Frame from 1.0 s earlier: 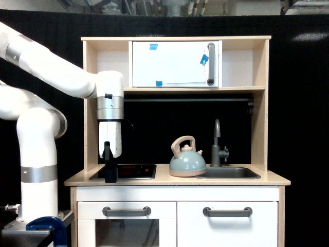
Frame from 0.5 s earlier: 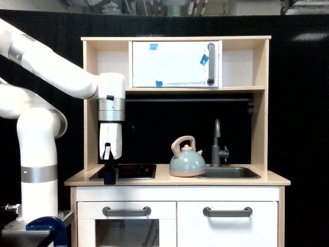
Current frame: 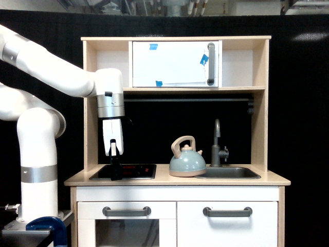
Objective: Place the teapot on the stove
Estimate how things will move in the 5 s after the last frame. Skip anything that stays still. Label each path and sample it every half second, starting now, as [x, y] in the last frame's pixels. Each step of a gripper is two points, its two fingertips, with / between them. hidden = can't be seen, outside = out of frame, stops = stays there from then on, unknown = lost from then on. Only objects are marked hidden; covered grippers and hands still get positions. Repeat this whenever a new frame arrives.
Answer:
light blue teapot: [188, 160] [188, 160] [188, 160] [188, 160] [188, 160] [188, 160] [188, 160] [188, 160] [188, 160] [187, 157] [180, 153]
gripper: [117, 172]/[117, 178] [128, 166]/[137, 172] [141, 156]/[153, 161] [149, 148]/[163, 151] [154, 141]/[169, 143] [157, 140]/[172, 142] [165, 140]/[181, 142] [169, 141]/[185, 143] [178, 145]/[181, 146] [178, 143]/[178, 143] [171, 140]/[171, 140]

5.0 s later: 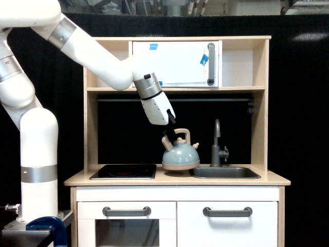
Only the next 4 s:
light blue teapot: [180, 153] [160, 150] [141, 151] [132, 152] [130, 153] [132, 161] stops
gripper: [171, 140]/[171, 140] [151, 138]/[151, 138] [132, 138]/[132, 138] [122, 138]/[122, 138] [121, 141]/[121, 141] [117, 139]/[126, 140] [118, 135]/[130, 137] [122, 118]/[135, 119] [135, 109]/[149, 109]

